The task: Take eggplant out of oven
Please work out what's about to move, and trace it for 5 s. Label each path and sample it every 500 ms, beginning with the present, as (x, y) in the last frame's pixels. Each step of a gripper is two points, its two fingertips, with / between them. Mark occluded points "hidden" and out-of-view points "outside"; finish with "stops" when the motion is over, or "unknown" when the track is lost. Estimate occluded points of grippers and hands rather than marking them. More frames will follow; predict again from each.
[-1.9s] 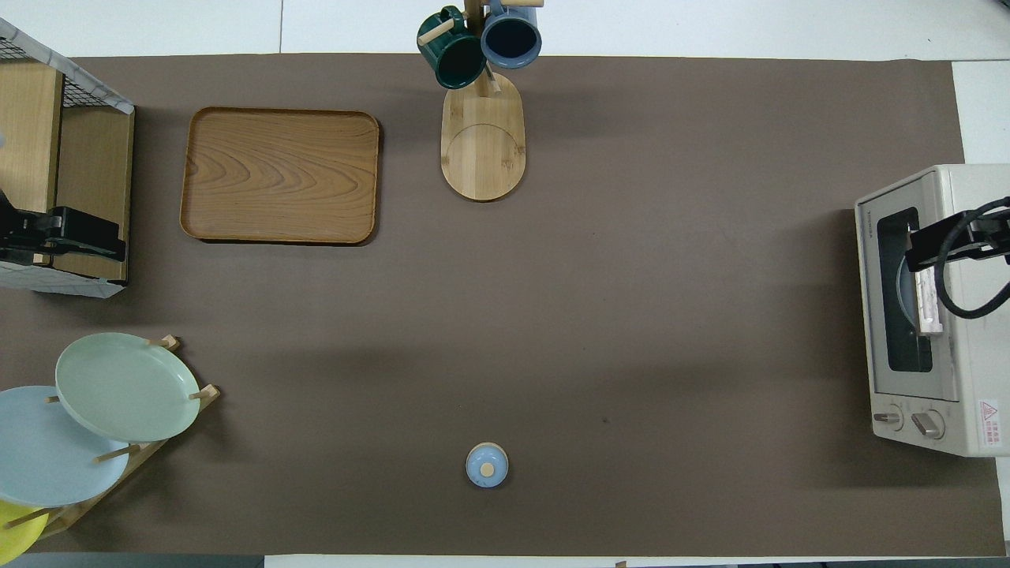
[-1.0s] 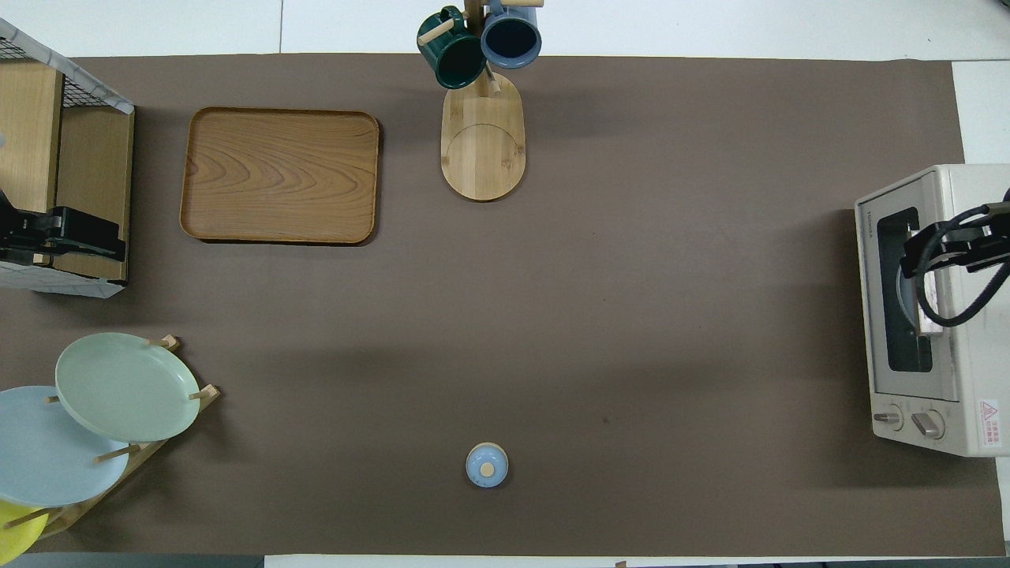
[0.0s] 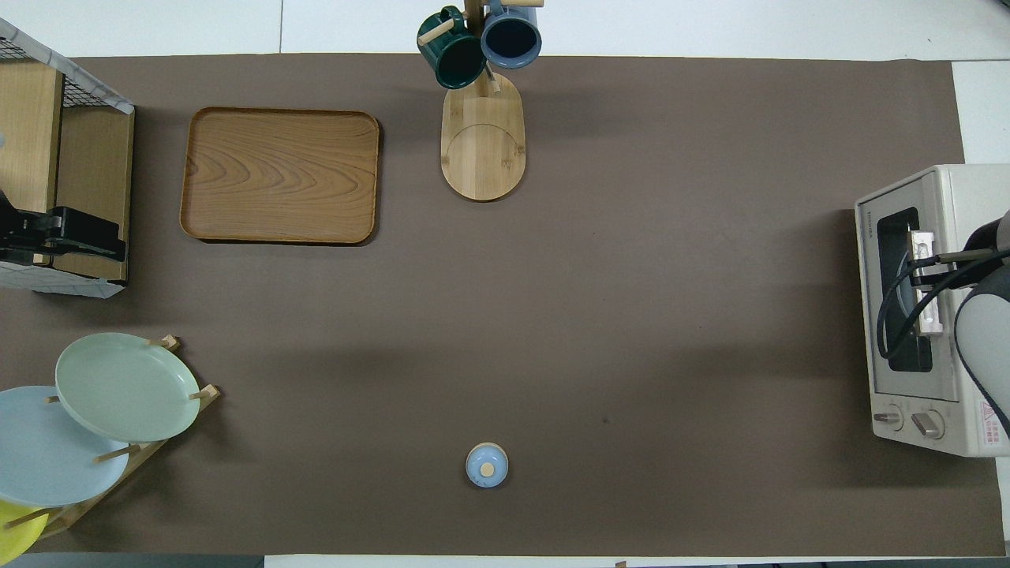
toaster oven door: (907, 289) (907, 289) (901, 289) (869, 289) (835, 292) (818, 295) stops
robot's right gripper: (929, 283)/(928, 284) (932, 286)/(931, 286) (915, 291)/(914, 291) (851, 292)/(850, 292) (776, 295)/(776, 295) (752, 294)/(752, 294) (741, 287)/(723, 289) (833, 286)/(794, 287) (843, 295)/(808, 297) stops

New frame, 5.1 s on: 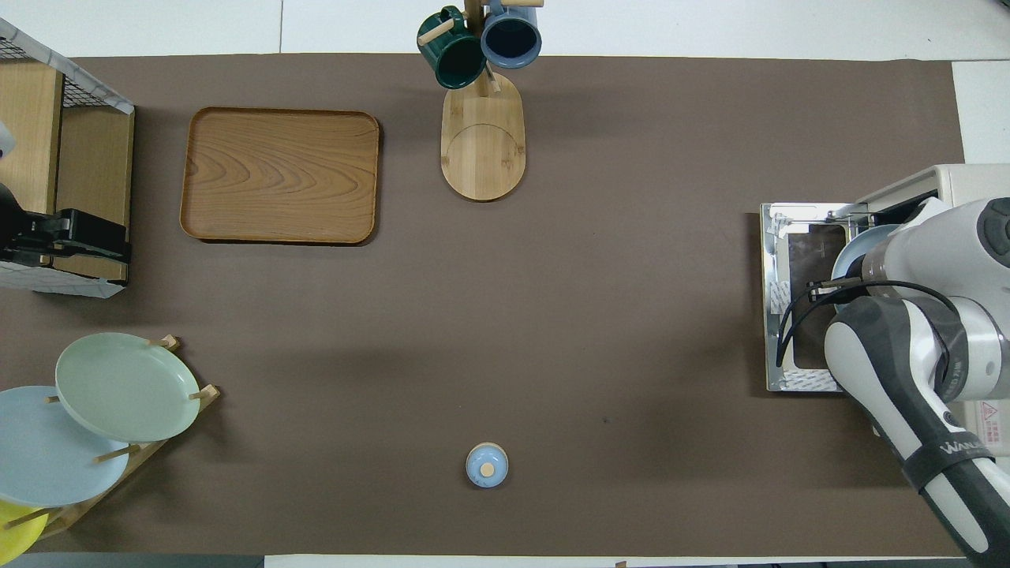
light blue plate: (892, 282) (886, 278) hidden (636, 283) (516, 299) (489, 295) stops
dark purple eggplant: hidden hidden hidden (641, 266) (524, 289) (499, 287) (489, 291) hidden (488, 292) stops
robot's left gripper: (120, 251)/(33, 255) (121, 252)/(34, 255) (121, 252)/(34, 255) (104, 250)/(17, 256) (101, 249)/(14, 256) (107, 242)/(21, 248) (108, 239)/(22, 245) (146, 230)/(63, 233) (249, 213)/(176, 220) (360, 189)/(303, 230) (420, 207)/(402, 270)
robot's right gripper: (840, 296)/(818, 298) (826, 294)/(824, 294) (722, 294)/(720, 295) (571, 293)/(569, 293) (458, 303)/(456, 303) (435, 298)/(434, 298) (440, 288)/(418, 289) (542, 256)/(516, 258) (696, 281)/(695, 281) (729, 302)/(729, 302) (741, 306)/(740, 306)

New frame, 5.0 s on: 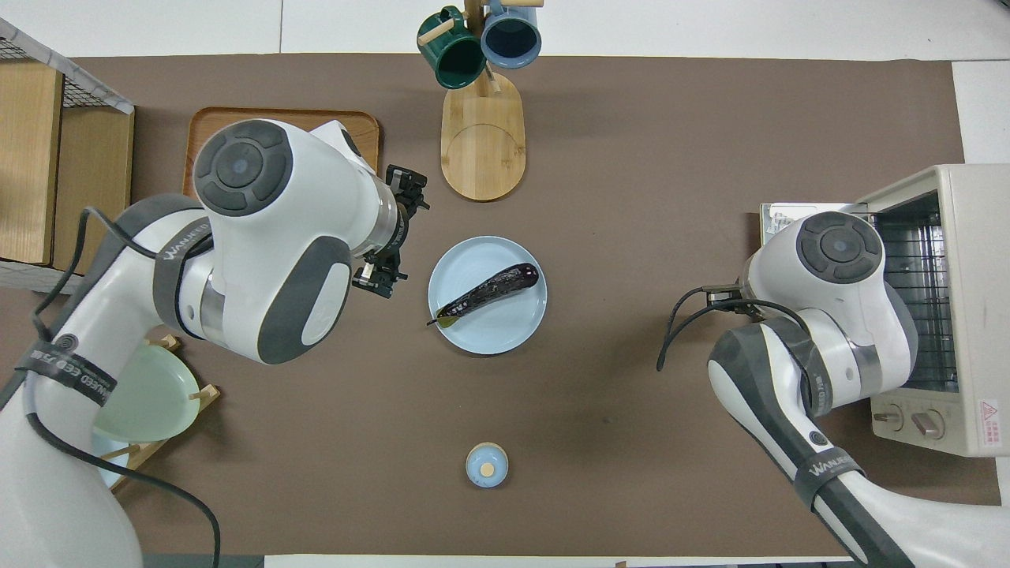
toaster oven door: (816, 297) (816, 297) (816, 297) (818, 296) (836, 293) (868, 290) (895, 289) (907, 289) stops
dark purple eggplant: (488, 292) (488, 292) (488, 292) (488, 292) (487, 288) (475, 270) (442, 249) (372, 230) (291, 216) (264, 192) (270, 174)
robot's left gripper: (419, 206)/(400, 269) (445, 240)/(455, 299) (459, 264)/(483, 313) (458, 263)/(487, 308) (459, 267)/(482, 305) (465, 276)/(473, 291) (441, 245)/(443, 263) (356, 205)/(348, 223) (268, 192)/(252, 202) (268, 165)/(252, 171) (278, 155)/(262, 158)
robot's right gripper: (740, 307)/(740, 307) (748, 309)/(748, 309) (753, 311)/(753, 311) (758, 310)/(757, 310) (794, 304)/(793, 304) (857, 300)/(856, 300) (909, 299)/(908, 299) (958, 303)/(957, 303) (954, 289)/(953, 289) (955, 288)/(926, 293) (992, 288)/(904, 302)

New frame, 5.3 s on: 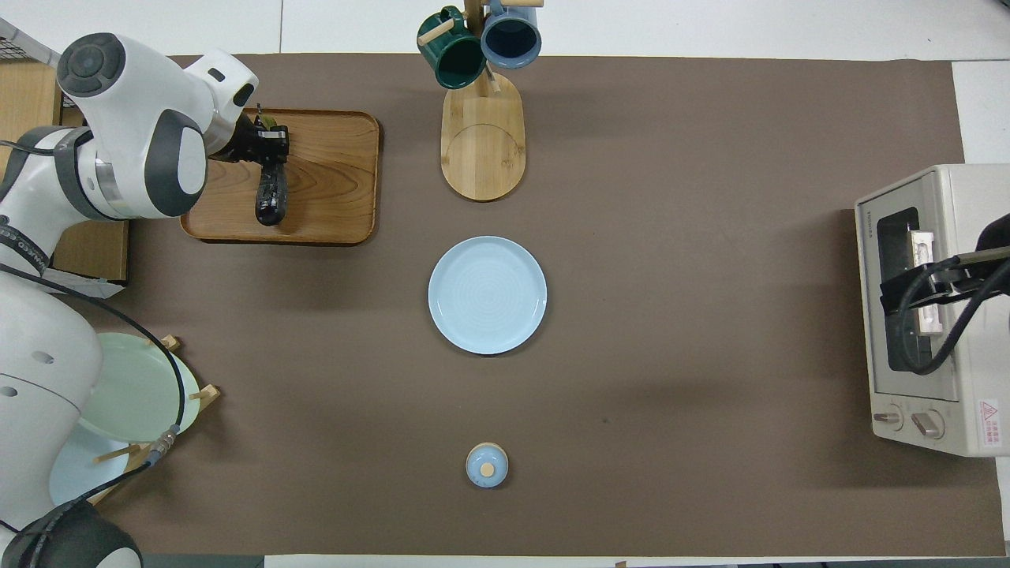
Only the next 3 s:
robot's left gripper: (279, 154)/(263, 157) (280, 143)/(232, 150) (185, 137)/(113, 149) (125, 203)/(37, 216) (156, 263)/(73, 274) (139, 261)/(56, 274) (139, 261)/(55, 274)
robot's right gripper: (977, 291)/(890, 305) (985, 284)/(897, 298) (992, 283)/(904, 296) (1001, 280)/(912, 291) (1001, 279)/(910, 283) stops

